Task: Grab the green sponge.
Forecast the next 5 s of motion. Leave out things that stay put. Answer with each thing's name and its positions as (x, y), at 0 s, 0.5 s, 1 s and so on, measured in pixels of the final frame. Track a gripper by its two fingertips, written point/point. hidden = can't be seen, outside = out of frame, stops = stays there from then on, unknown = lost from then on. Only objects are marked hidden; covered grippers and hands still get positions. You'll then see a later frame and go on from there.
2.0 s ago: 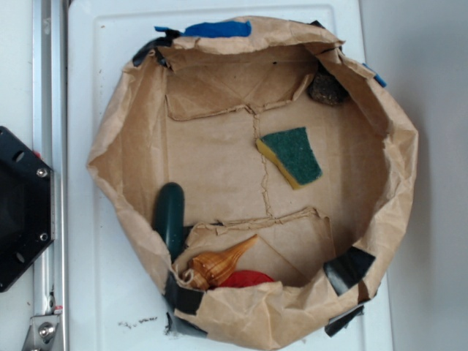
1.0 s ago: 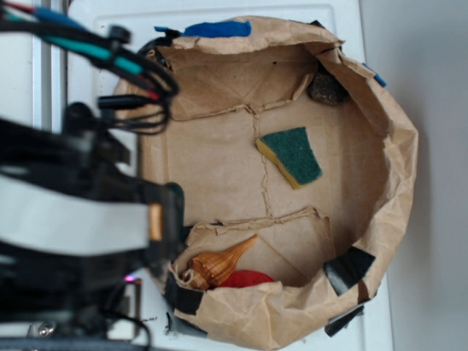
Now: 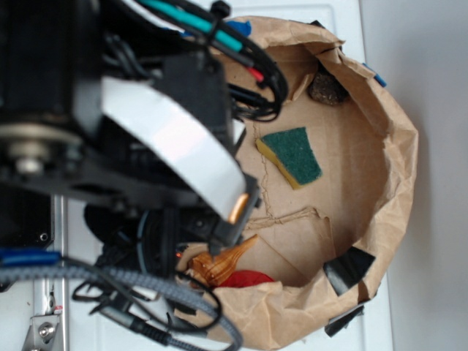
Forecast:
black robot gripper: (148, 228)/(184, 164) (174, 230)/(207, 167) (243, 196)/(275, 144) (278, 179)/(310, 133) (260, 186)/(290, 143) (257, 183)/(289, 141) (257, 167)/(290, 123) (257, 167)/(290, 123) (248, 156)/(280, 113) (244, 143)/(275, 101) (269, 141)/(298, 100)

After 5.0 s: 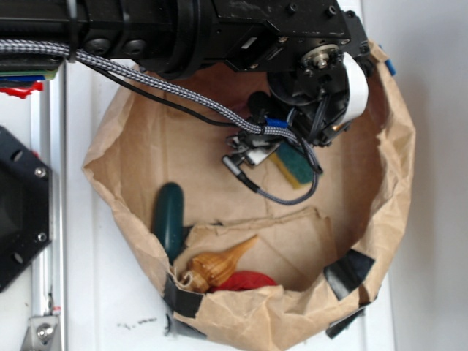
black robot gripper: (269, 141)/(298, 100) (270, 142)/(300, 101) (269, 144)/(301, 103) (265, 145)/(298, 104) (261, 148)/(294, 106) (269, 162)/(301, 120) (272, 170)/(302, 130) (274, 170)/(302, 132) (277, 170)/(300, 135) (279, 169)/(299, 137) (281, 167)/(298, 137)

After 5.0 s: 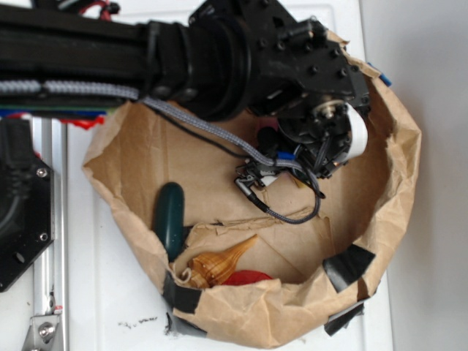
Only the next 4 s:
green and yellow sponge: (292, 156) (279, 144) (253, 118) hidden (238, 94) (229, 99) (220, 105) (224, 105) (228, 104)
black robot gripper: (281, 167)/(298, 137) (267, 156)/(287, 123) (242, 137)/(260, 97) (220, 130)/(236, 84) (227, 117)/(244, 69) (218, 121)/(237, 74) (208, 126)/(230, 79) (212, 126)/(233, 79) (216, 125)/(238, 78)

